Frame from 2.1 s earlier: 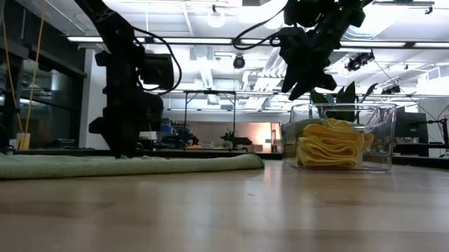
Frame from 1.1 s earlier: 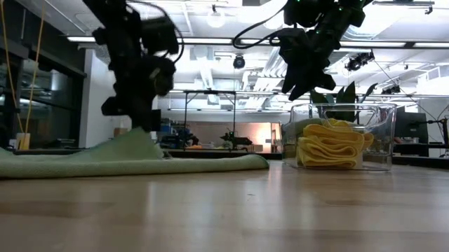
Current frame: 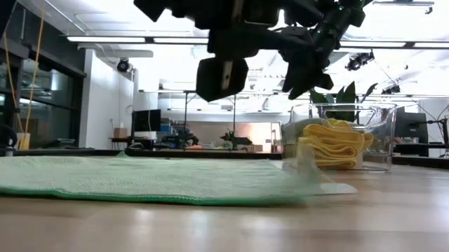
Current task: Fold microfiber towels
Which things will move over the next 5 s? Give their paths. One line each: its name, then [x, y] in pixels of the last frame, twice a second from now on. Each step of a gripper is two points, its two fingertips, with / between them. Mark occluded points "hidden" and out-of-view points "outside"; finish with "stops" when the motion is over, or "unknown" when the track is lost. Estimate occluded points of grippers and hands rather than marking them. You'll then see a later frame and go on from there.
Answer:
green microfiber towel: [144, 178] [144, 178] [144, 178] [144, 178] [137, 174] [133, 178] stops
robot's left gripper: [307, 26]/[315, 2] [184, 23]/outside outside outside outside [61, 97]/[61, 97] outside outside outside [68, 135]/[68, 135] outside
robot's right gripper: [284, 93]/[289, 100] [277, 86]/[284, 94] [278, 85]/[285, 93] [287, 90]/[292, 97] [291, 93]/[296, 99] stops

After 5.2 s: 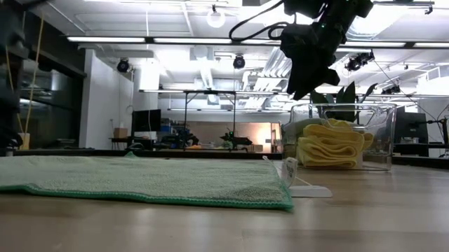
green microfiber towel: [133, 178] [131, 177] [144, 174] [157, 170] [170, 167] [170, 166] [170, 166] [170, 166] [170, 166] [172, 164] [166, 156]
robot's left gripper: outside outside [38, 137]/[38, 137] [96, 136]/[96, 136] [132, 155]/[132, 155] [178, 117]/[178, 117] [102, 108]/[101, 108] [104, 141]/[86, 142] [109, 151]/[92, 155] [106, 146]/[104, 146] [87, 41]/[87, 41]

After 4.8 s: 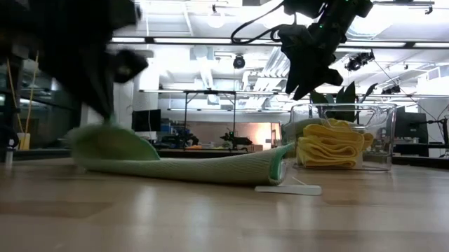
green microfiber towel: [175, 161] [153, 148] [142, 156] [137, 173] [137, 174] [137, 174] [137, 174] [140, 174] [154, 173] [168, 172] [154, 122]
robot's left gripper: [108, 108]/[108, 108] [14, 14]/[14, 14] outside outside outside outside outside outside outside outside outside
robot's right gripper: [287, 94]/[294, 100] [284, 91]/[291, 98] [276, 57]/[280, 70] [337, 47]/[326, 71] [350, 144]/[321, 149] [364, 196]/[334, 190] [356, 187]/[325, 183] [370, 213]/[331, 204] [360, 228]/[356, 227] [403, 130]/[403, 130] [278, 58]/[278, 58]

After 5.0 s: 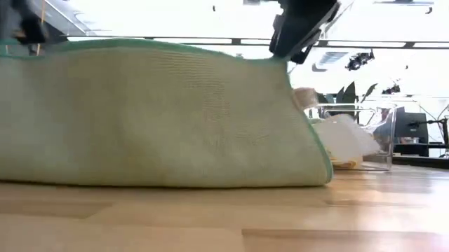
green microfiber towel: [154, 122] [160, 146] [170, 151] [173, 153] [174, 153] [170, 165] [170, 165] [170, 165] [169, 165] stops
robot's left gripper: outside [81, 68]/[81, 68] [98, 97]/[98, 97] [111, 103]/[111, 103] [111, 103]/[111, 103] [116, 89]/[120, 88] [72, 99]/[59, 90] [51, 149]/[27, 150] [39, 156]/[25, 158] [23, 158]/[23, 158] [19, 158]/[19, 158]
robot's right gripper: [278, 58]/[278, 58] [263, 98]/[263, 98] [272, 107]/[272, 107] [271, 110]/[271, 110] [271, 110]/[271, 111] [256, 91]/[266, 96] [270, 69]/[274, 81] [270, 80]/[275, 91] [275, 97]/[276, 106] [289, 160]/[282, 157] [300, 180]/[296, 177]

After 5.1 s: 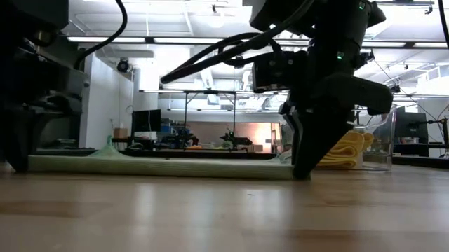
green microfiber towel: [166, 166] [168, 167] [183, 146] [173, 152] [167, 156] [174, 167] [168, 172] [168, 172] [168, 172] [168, 172] [177, 170]
robot's left gripper: [15, 159]/[14, 159] outside outside outside outside outside outside outside outside outside outside
robot's right gripper: [303, 180]/[301, 179] [374, 179]/[374, 179] [358, 90]/[358, 90] [313, 122]/[313, 122] [313, 129]/[313, 129] [309, 129]/[309, 130] [286, 126]/[293, 131] [371, 127]/[360, 132] [359, 84]/[369, 112] [333, 116]/[351, 145] [305, 157]/[327, 184]

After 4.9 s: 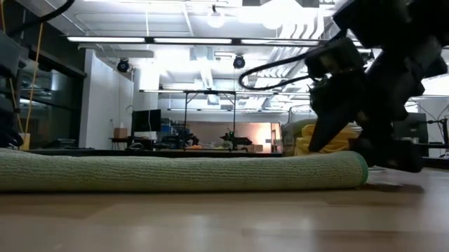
green microfiber towel: [168, 172] [214, 163] [260, 154] [305, 146] [277, 142] [247, 144] [237, 146] [232, 155] stops
robot's left gripper: outside outside [10, 154]/[10, 154] [107, 165]/[107, 165] [137, 165]/[137, 165] [145, 161]/[145, 161] [146, 161]/[146, 161] [145, 161]/[145, 161] [125, 100]/[125, 100] [113, 24]/[113, 24] [132, 61]/[132, 61]
robot's right gripper: [313, 154]/[334, 181] [277, 149]/[297, 173] [370, 133]/[370, 133] [373, 100]/[373, 100] [293, 94]/[293, 94] [228, 99]/[229, 99] [202, 90]/[209, 98] [178, 44]/[202, 83] [302, 79]/[323, 103] [322, 100]/[348, 135] [290, 120]/[314, 152]

